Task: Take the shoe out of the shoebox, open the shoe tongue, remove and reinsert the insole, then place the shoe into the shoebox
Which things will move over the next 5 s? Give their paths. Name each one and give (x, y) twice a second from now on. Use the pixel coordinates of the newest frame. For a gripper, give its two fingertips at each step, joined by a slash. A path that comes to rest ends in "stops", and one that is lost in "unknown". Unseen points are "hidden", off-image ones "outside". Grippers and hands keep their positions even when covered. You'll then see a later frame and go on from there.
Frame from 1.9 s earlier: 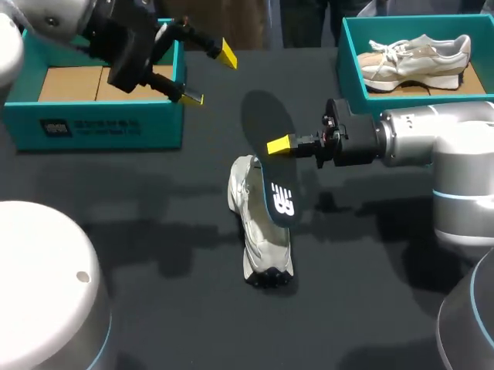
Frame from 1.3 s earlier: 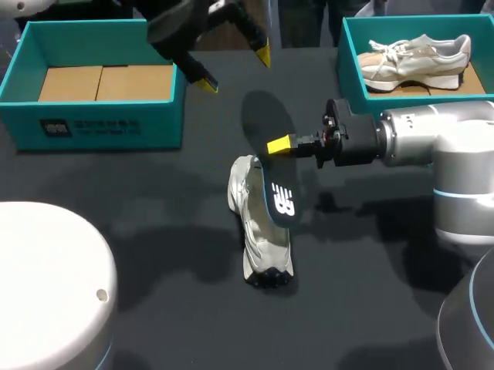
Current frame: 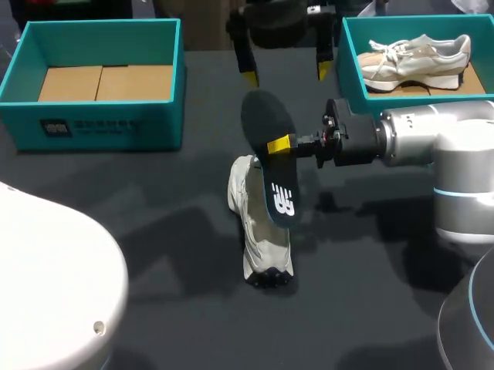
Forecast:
robot's left gripper: (316, 77)/(260, 85) (300, 85)/(247, 101) (272, 87)/(224, 112) (258, 93)/(217, 121) (243, 91)/(214, 122) (231, 97)/(215, 131) (225, 105)/(216, 140) (239, 116)/(232, 150) (254, 117)/(249, 146) (262, 123)/(259, 138) (265, 127)/(264, 136)

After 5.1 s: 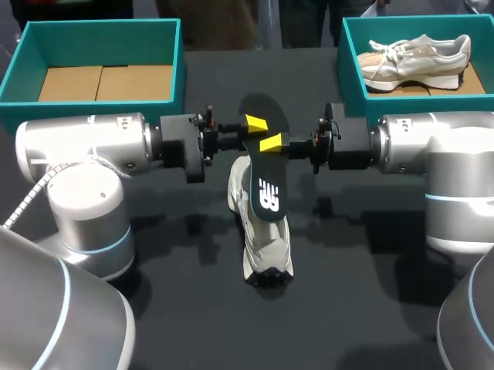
black insole with white logo: (266, 155) (266, 155) (266, 155) (264, 156) (248, 166) (234, 176) (232, 177) (233, 188) (238, 202) (245, 215) (253, 229)
robot's left gripper: (266, 128)/(265, 136) (268, 132)/(267, 136) (270, 133)/(270, 135) (269, 133)/(269, 134) (255, 141)/(255, 143) (238, 152)/(238, 154) (237, 151)/(237, 154) (236, 167)/(236, 170) (240, 192)/(239, 195) (247, 212)/(247, 215) (249, 220)/(249, 223)
robot's right gripper: (259, 148)/(259, 150) (259, 148)/(259, 150) (259, 148)/(259, 150) (261, 146)/(261, 152) (293, 148)/(294, 158) (312, 144)/(314, 152) (312, 150)/(316, 152) (338, 178)/(344, 158) (338, 211)/(342, 173) (330, 231)/(322, 190) (318, 242)/(309, 204)

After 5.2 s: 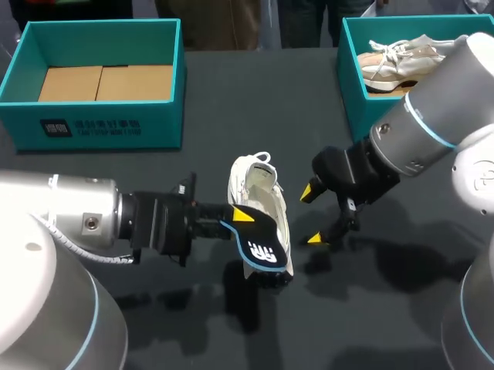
black insole with white logo: (255, 234) (259, 235) (262, 235) (269, 235) (268, 237) (265, 242) (264, 246) (262, 248) (263, 247) (265, 245) (267, 242)
robot's left gripper: (251, 223)/(250, 226) (254, 224)/(253, 227) (261, 228)/(261, 231) (273, 230)/(273, 233) (273, 230)/(273, 234) (271, 235)/(271, 238) (271, 238)/(271, 241) (271, 240)/(270, 243) (271, 240)/(270, 243) (275, 240)/(275, 243) (275, 237)/(275, 240)
robot's right gripper: (312, 245)/(305, 207) (305, 243)/(298, 207) (304, 247)/(298, 210) (303, 249)/(298, 212) (298, 252)/(296, 216) (296, 255)/(295, 220) (292, 258)/(292, 223) (293, 262)/(291, 226) stops

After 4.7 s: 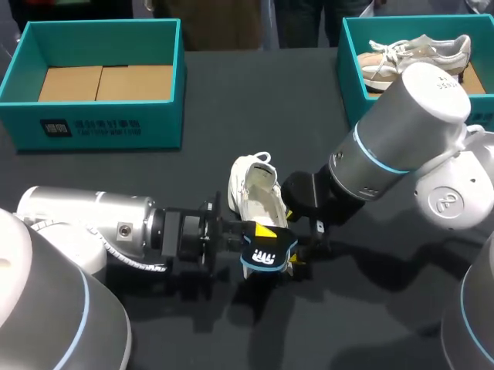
black insole with white logo: (266, 244) (268, 240) (269, 239) (269, 238) (269, 236) (269, 235) (268, 232) (268, 229) stops
robot's left gripper: (275, 240)/(275, 243) (276, 236)/(275, 239) (278, 236)/(278, 239) (277, 233)/(277, 235) (276, 230)/(276, 232) (275, 229)/(275, 232) (273, 226)/(273, 228) (272, 221)/(272, 224) (272, 221)/(272, 223) (274, 213)/(273, 227) (274, 214)/(274, 227)

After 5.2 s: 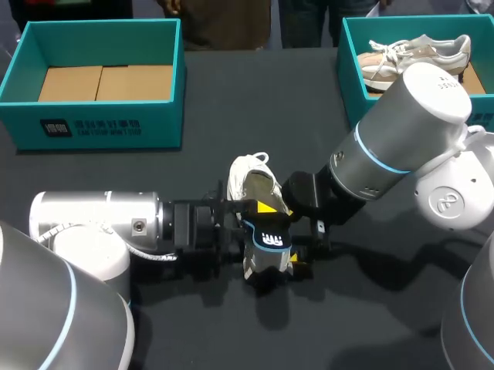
black insole with white logo: (267, 228) (267, 226) (267, 224) (266, 222) (265, 220) (265, 218) (265, 216) (265, 215) (265, 216) (265, 213) (265, 208)
robot's left gripper: (275, 214)/(275, 228) (277, 218)/(277, 230) (275, 227)/(275, 229) (272, 226)/(272, 228) (272, 222)/(272, 224) (274, 217)/(274, 224) (275, 213)/(275, 226) (278, 216)/(277, 228) (275, 229)/(275, 231) (274, 224)/(274, 226) (277, 219)/(277, 224)

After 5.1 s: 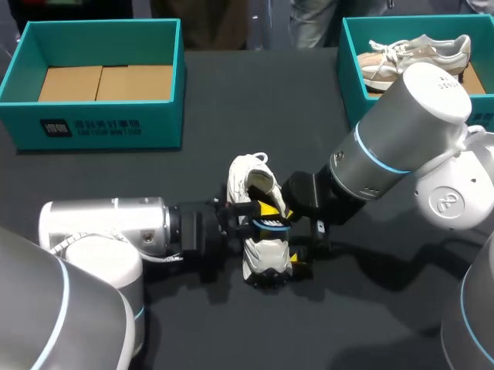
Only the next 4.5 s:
robot's left gripper: (277, 216)/(277, 225) (272, 213)/(271, 226) (274, 223)/(273, 230) (271, 225)/(271, 227) (273, 220)/(273, 223) (276, 213)/(274, 227) (272, 218)/(269, 233) (277, 228)/(276, 231) (272, 222)/(271, 224) (275, 216)/(273, 225)

